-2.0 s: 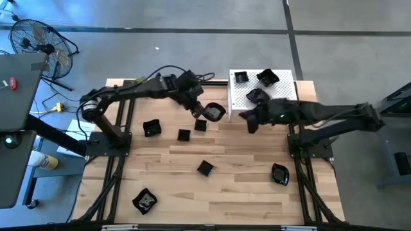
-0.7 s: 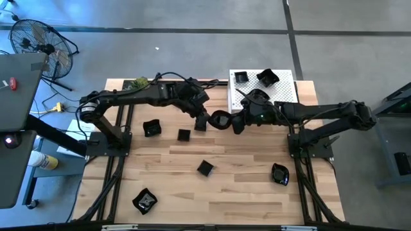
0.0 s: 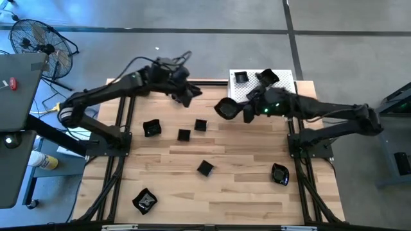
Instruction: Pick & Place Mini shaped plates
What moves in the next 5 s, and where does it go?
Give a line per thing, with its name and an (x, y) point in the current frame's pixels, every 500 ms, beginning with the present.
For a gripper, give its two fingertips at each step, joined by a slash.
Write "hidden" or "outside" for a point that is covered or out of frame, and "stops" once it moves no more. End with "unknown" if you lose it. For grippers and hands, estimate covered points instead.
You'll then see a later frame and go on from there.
black oval mini dish: (227, 108) (255, 96) (258, 94) (257, 95) stops
robot's left gripper: (200, 90)/(202, 93) (199, 88)/(199, 89) (198, 89)/(198, 89) (198, 89)/(198, 89) (198, 90)/(198, 90) (196, 103)/(196, 103) (192, 108)/(192, 108) (186, 116)/(186, 116) stops
robot's right gripper: (236, 105)/(236, 105) (263, 92)/(263, 92) (266, 90)/(266, 90) (264, 93)/(265, 93) (263, 93)/(266, 92) (253, 98)/(253, 98) (232, 133)/(232, 132) (212, 157)/(214, 153) (206, 127)/(210, 126) (203, 126)/(207, 125) (205, 127)/(210, 127)

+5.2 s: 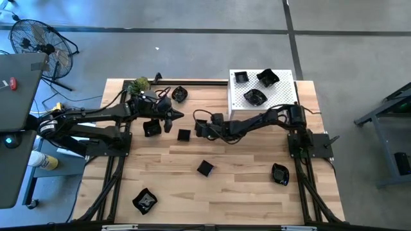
black square mini dish: (200, 125) (200, 125) (200, 118) (218, 95) (241, 69) (242, 73) (241, 76) stops
robot's left gripper: (184, 115)/(184, 115) (184, 115)/(184, 115) (184, 115)/(184, 115) (184, 113)/(184, 113) (184, 111)/(184, 111) (184, 111)/(184, 111) (184, 112)/(184, 112) (183, 113)/(183, 113) (178, 113)/(178, 113) (174, 120)/(177, 121) (176, 122)/(181, 124)
robot's right gripper: (204, 127)/(208, 127) (206, 127)/(206, 127) (204, 121)/(204, 121) (229, 87)/(230, 87) (246, 70)/(246, 70) (246, 72)/(246, 72) (245, 74)/(248, 74) (238, 88)/(238, 88) (241, 105)/(241, 105) (253, 99)/(253, 98) (254, 97)/(254, 96)

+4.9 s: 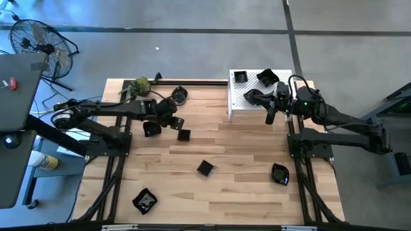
black square mini dish: (184, 135) (184, 135) (183, 133) (184, 134) (198, 122) (206, 101) (207, 94) stops
robot's left gripper: (174, 122)/(179, 124) (177, 126)/(182, 128) (176, 129)/(181, 131) (179, 130)/(180, 130) (194, 120)/(194, 120) (202, 97)/(202, 97) (203, 90)/(203, 90) stops
robot's right gripper: (253, 97)/(254, 97) (254, 95)/(254, 95) (254, 94)/(255, 94) (254, 94)/(255, 94) (254, 96)/(254, 96) (230, 103)/(232, 101) (212, 94)/(214, 92) (212, 91)/(212, 90) (211, 93)/(213, 91) (212, 92)/(213, 91) (213, 93)/(217, 91)

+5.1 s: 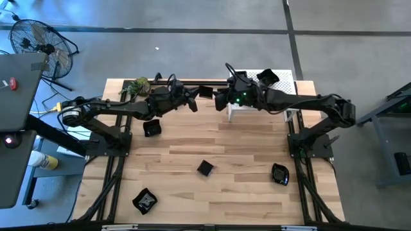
black square mini dish: (205, 92) (205, 93) (207, 94) (208, 94) (216, 88) (235, 73) (243, 69) (241, 74) stops
robot's left gripper: (202, 88)/(202, 88) (202, 88)/(202, 88) (203, 89)/(203, 89) (204, 90)/(204, 90) (200, 91)/(203, 95) (188, 87)/(189, 90) (189, 91)/(189, 91) (189, 93)/(189, 93) (189, 94)/(189, 94) (187, 103)/(188, 103) (177, 138)/(177, 139)
robot's right gripper: (213, 93)/(217, 91) (212, 94)/(215, 92) (212, 96)/(216, 93) (212, 94)/(212, 93) (213, 91)/(213, 91) (240, 72)/(241, 72) (246, 70)/(246, 70) (244, 73)/(245, 73) (245, 72)/(247, 72) (247, 81)/(247, 80) (252, 94)/(252, 94)

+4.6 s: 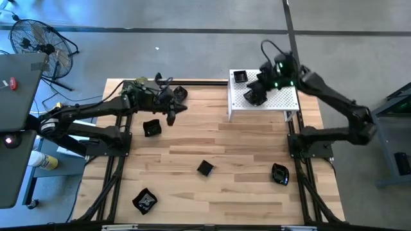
black wavy-edged mini dish: (145, 201) (145, 201) (145, 201) (145, 201) (146, 202) (148, 203) (164, 179) (198, 139) (217, 141) (222, 144) (222, 143)
robot's left gripper: (187, 108)/(187, 109) (174, 143)/(174, 144) (152, 170)/(154, 175) (139, 188)/(142, 192) (142, 188)/(146, 192) (146, 192)/(146, 192) (160, 168)/(160, 168) (192, 132)/(192, 132) (213, 133)/(213, 133) (215, 136)/(216, 136) (212, 125)/(212, 126)
robot's right gripper: (246, 86)/(246, 86) (254, 93)/(254, 93) (255, 92)/(256, 92) (256, 93)/(256, 93) (255, 93)/(256, 93) (255, 93)/(256, 93) (255, 93)/(255, 93) (255, 93)/(255, 93) (255, 95)/(255, 95) (255, 97)/(255, 97) (255, 106)/(255, 106)

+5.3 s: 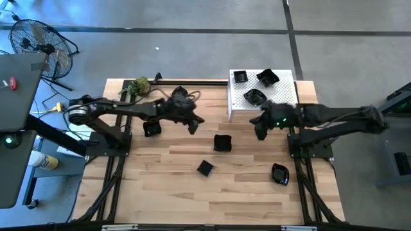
black wavy-edged mini dish: (222, 143) (222, 143) (222, 143) (222, 144) (221, 146) (221, 146) (221, 145) (220, 145) (222, 117) (260, 71) (267, 76)
robot's left gripper: (204, 121)/(204, 121) (192, 120)/(192, 120) stops
robot's right gripper: (250, 121)/(250, 121) (238, 138)/(241, 137) (229, 143)/(232, 142) (228, 143)/(229, 142) (227, 137)/(227, 137) (227, 140)/(230, 139) (224, 144)/(226, 143) (225, 142)/(225, 142) (228, 117)/(228, 117) (267, 77)/(268, 77) (277, 76)/(277, 76)

